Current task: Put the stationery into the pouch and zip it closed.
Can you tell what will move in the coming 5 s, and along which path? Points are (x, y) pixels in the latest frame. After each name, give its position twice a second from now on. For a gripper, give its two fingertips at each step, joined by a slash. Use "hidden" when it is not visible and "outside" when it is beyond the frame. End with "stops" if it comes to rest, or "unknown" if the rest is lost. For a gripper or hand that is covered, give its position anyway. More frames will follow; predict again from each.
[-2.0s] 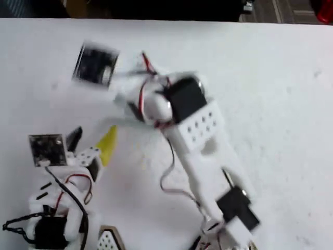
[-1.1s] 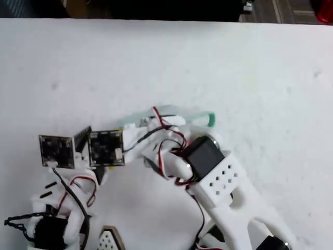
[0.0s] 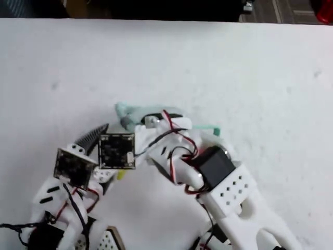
translucent pouch with teal trim: (168, 122) (169, 125) (178, 143) (184, 140) (179, 143) (174, 147) (178, 150) (174, 162) (177, 159) (177, 160) (174, 164)
left gripper: (108, 124)/(133, 153) (119, 127)/(142, 156) (139, 146)/(152, 153) (129, 153)/(134, 156) (124, 144)/(135, 152) (122, 136)/(143, 151) (130, 142)/(148, 162) (146, 164)/(163, 191) (137, 155)/(152, 177) (121, 145)/(146, 167) (138, 147)/(151, 176)
right gripper: (140, 123)/(142, 118) (146, 124)/(147, 119) (155, 138)/(156, 131) (162, 130)/(163, 123) (158, 132)/(158, 125) (150, 138)/(151, 132) (151, 144)/(152, 137) (147, 157)/(147, 149) (151, 154)/(152, 147) (148, 157)/(149, 150) (143, 169)/(143, 162)

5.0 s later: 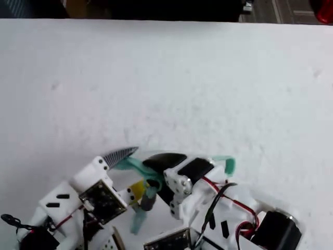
translucent pouch with teal trim: (174, 164) (172, 145) (163, 126) (150, 110) (143, 106) (135, 101) (133, 100) (132, 99) (130, 103) (128, 108) (131, 112)
left gripper: (138, 147)/(151, 176) (144, 146)/(149, 165) (141, 137)/(143, 150) (129, 123)/(134, 129) (125, 121)/(130, 126) (120, 120)/(126, 122) (119, 119)/(125, 121) (118, 119)/(125, 120) (115, 120)/(123, 120) (111, 120)/(122, 120) (116, 125)/(127, 126)
right gripper: (143, 169)/(143, 162) (146, 162)/(146, 153) (152, 157)/(148, 128) (151, 132)/(148, 105) (148, 124)/(153, 96) (141, 124)/(166, 93) (133, 110)/(152, 89) (129, 101)/(138, 87) (126, 98)/(133, 87) (124, 97)/(130, 86) (121, 91)/(127, 82)

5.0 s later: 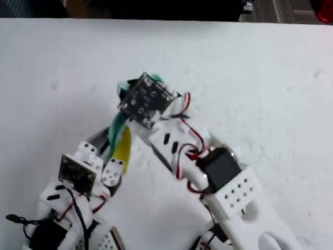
translucent pouch with teal trim: (131, 112) (140, 107) (132, 113) (128, 114) (125, 109) (126, 112) (128, 114) (130, 114) (133, 115) (136, 116) (139, 118)
left gripper: (116, 125)/(127, 126) (114, 123)/(126, 124) (114, 123)/(126, 124) (113, 123)/(124, 125) (113, 123)/(126, 127) (113, 126)/(125, 128) (112, 127)/(124, 127) (113, 126)/(125, 127) (118, 127)/(128, 129) (121, 129)/(130, 131) (121, 130)/(132, 132)
right gripper: (121, 91)/(127, 82) (143, 80)/(149, 74) (141, 111)/(160, 89) (130, 116)/(146, 98) (125, 110)/(135, 100) (129, 106)/(136, 96) (133, 98)/(139, 88) (139, 82)/(145, 74) (159, 63)/(164, 58) (176, 59)/(181, 55) (191, 67)/(196, 62)

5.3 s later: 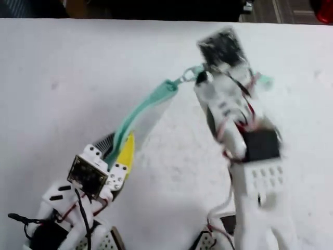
translucent pouch with teal trim: (142, 119) (138, 118) (136, 119) (136, 123) (151, 112) (173, 95) (174, 106) (174, 116) (171, 120) stops
dark pen with red cap: hidden hidden hidden hidden hidden (159, 109) (156, 110) (153, 111) (151, 113) stops
white pen: hidden hidden hidden hidden hidden hidden hidden (157, 113) (150, 117) (147, 119) (147, 119)
teal and white glue stick: hidden hidden hidden hidden hidden (165, 92) (172, 100) (176, 107) (177, 113) (177, 117) (177, 117)
left gripper: (122, 131)/(133, 133) (121, 131)/(132, 132) (123, 130)/(133, 131) (129, 132)/(145, 141) (112, 126)/(136, 134) (85, 114)/(116, 115) (85, 112)/(116, 113) (86, 111)/(113, 111) (91, 111)/(102, 111) (76, 109)/(80, 110) (41, 115)/(46, 116)
right gripper: (201, 71)/(207, 67) (195, 95)/(237, 88) (144, 99)/(184, 87) (128, 95)/(144, 88) (150, 83)/(157, 79) (179, 67)/(186, 65) (193, 86)/(206, 83) (205, 102)/(223, 99) (211, 114)/(230, 110) (224, 110)/(237, 108) (239, 108)/(244, 108)

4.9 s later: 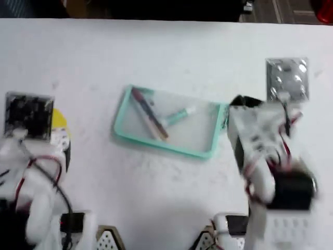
left gripper: (48, 107)/(54, 108) (25, 147)/(29, 147) (28, 171)/(32, 171) (58, 148)/(62, 149) (83, 140)/(86, 141) (97, 146)/(101, 147) (95, 159)/(99, 160) (89, 164)/(94, 165) stops
right gripper: (238, 95)/(243, 96) (245, 151)/(251, 150) (247, 186)/(255, 183) (233, 153)/(251, 151) (232, 129)/(263, 131) (224, 145)/(251, 147) (210, 169)/(236, 164) (202, 174)/(227, 166) (205, 173)/(230, 167) stops

